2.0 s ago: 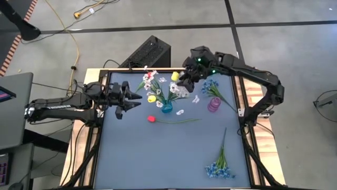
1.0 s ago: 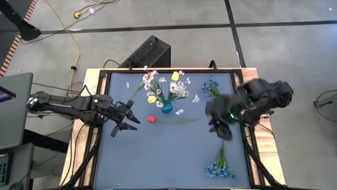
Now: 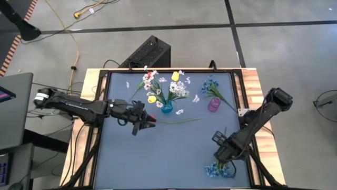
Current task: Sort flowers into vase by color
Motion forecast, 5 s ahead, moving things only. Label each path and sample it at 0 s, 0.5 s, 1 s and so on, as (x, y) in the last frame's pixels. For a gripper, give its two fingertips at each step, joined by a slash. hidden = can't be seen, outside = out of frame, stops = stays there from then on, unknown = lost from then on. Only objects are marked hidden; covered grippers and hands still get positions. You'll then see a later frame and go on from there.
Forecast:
blue flower bunch: (220, 163) (220, 163) (217, 160) (214, 139) (232, 86) (229, 79) (224, 83) (223, 84) (219, 87) (216, 89) (216, 89)
robot's left gripper: (156, 122)/(155, 126) (161, 128)/(161, 132) (161, 129)/(160, 133) (161, 128)/(160, 133) (161, 128)/(160, 133) (161, 128)/(160, 132) (160, 129)/(160, 133) (160, 129)/(160, 133) (159, 131)/(159, 134) (152, 133)/(153, 137) (142, 115)/(144, 118)
robot's right gripper: (232, 150)/(224, 144) (225, 148)/(217, 143) (223, 150)/(222, 150) (217, 137)/(216, 136) (226, 87)/(226, 87) (221, 87)/(222, 86) (218, 90)/(218, 90) (217, 92)/(218, 91) (218, 95)/(222, 90) (222, 107)/(224, 102) (225, 115)/(225, 111)

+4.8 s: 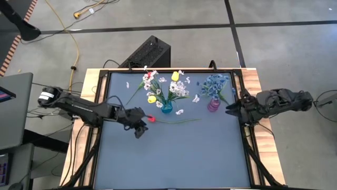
red tulip with leaves: (140, 88) (140, 88) (139, 86) (138, 83) (135, 78) (121, 56) (129, 40) (182, 55) (190, 59) (198, 64) (221, 64)
robot's left gripper: (146, 125)/(148, 129) (133, 100)/(136, 103) (131, 96)/(134, 99) (132, 98)/(133, 99) (127, 92)/(127, 92) (118, 78)/(118, 78) (134, 69)/(134, 69) (175, 81)/(175, 81) (184, 88)/(184, 88) stops
robot's right gripper: (225, 113)/(226, 109) (222, 116)/(223, 112) (220, 119)/(219, 115) (220, 125)/(220, 121) (222, 124)/(218, 121) (234, 118)/(227, 113) (204, 97)/(201, 91) (187, 97)/(182, 87) (193, 94)/(187, 82) (184, 90)/(181, 81) (190, 82)/(190, 81)

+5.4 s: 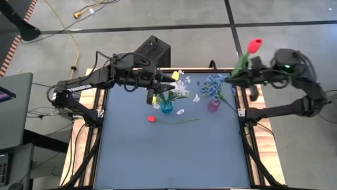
red tulip with leaves: (243, 63) (252, 60) (245, 65) (235, 73) (234, 76) (233, 78) (230, 80) (226, 84) (223, 87) stops
robot's left gripper: (175, 81)/(175, 87) (174, 78)/(175, 83) (174, 80)/(174, 85) (173, 82)/(173, 88) (173, 83)/(174, 88) (173, 83)/(174, 88) (174, 83)/(174, 88) (174, 86)/(174, 91) (174, 86)/(174, 91) (174, 87)/(173, 92) (169, 116)/(167, 122)
robot's right gripper: (223, 83)/(223, 82) (238, 74)/(239, 74) (230, 76)/(230, 76) (224, 81)/(225, 81) (225, 84)/(225, 84) (225, 84)/(225, 84) (223, 87)/(224, 86) (221, 89)/(221, 88) (222, 91)/(225, 89) (229, 88)/(232, 85) (233, 89)/(231, 85)

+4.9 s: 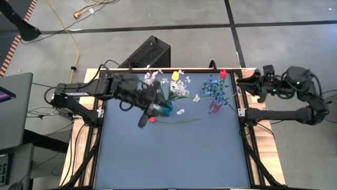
robot's left gripper: (171, 109)/(169, 115) (162, 130)/(161, 136) (162, 134)/(162, 139) (163, 133)/(163, 138) (163, 135)/(162, 140) (162, 135)/(161, 140) (160, 136)/(160, 141) (162, 134)/(162, 138) (162, 133)/(162, 138) (162, 135)/(161, 139) (161, 136)/(161, 141)
robot's right gripper: (235, 86)/(234, 82) (231, 116)/(226, 112) (244, 125)/(245, 121) (240, 103)/(243, 101) (241, 98)/(246, 97) (242, 89)/(246, 88) (239, 79)/(243, 78) (237, 73)/(240, 73) (230, 83)/(233, 84) (227, 94)/(230, 95) (222, 94)/(225, 95)

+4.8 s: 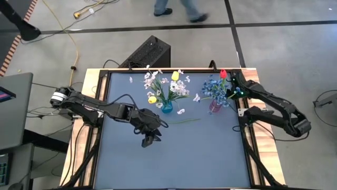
blue flower bunch: (215, 92) (215, 92) (215, 92) (215, 92) (215, 91) (216, 88) (219, 78) (231, 56) (234, 60) (237, 64) (240, 68)
robot's right gripper: (224, 95)/(227, 96) (218, 91)/(220, 92) (215, 86)/(221, 87) (212, 90)/(218, 90) (212, 92)/(216, 92) (214, 90)/(215, 90) (215, 81)/(215, 81) (230, 59)/(230, 59) (251, 61)/(251, 61) (238, 69)/(239, 69) (235, 72)/(235, 71)

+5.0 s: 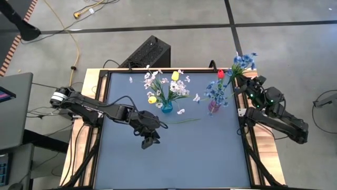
red tulip with leaves: (219, 87) (216, 91) (214, 95) (212, 96) (211, 95) (212, 96) (213, 97) (212, 96) stops
blue flower bunch: (240, 68) (238, 70) (236, 71) (234, 74) (231, 77) (228, 80) (227, 81) (229, 82) (231, 85) (231, 89) (229, 91)
robot's right gripper: (235, 72)/(235, 71) (231, 74)/(232, 74) (229, 76)/(230, 76) (231, 75)/(231, 75) (227, 79)/(227, 79) (224, 83)/(224, 83) (223, 85)/(223, 85) (223, 86)/(224, 84) (226, 88)/(228, 85) (225, 92)/(228, 88) (226, 97)/(230, 92)

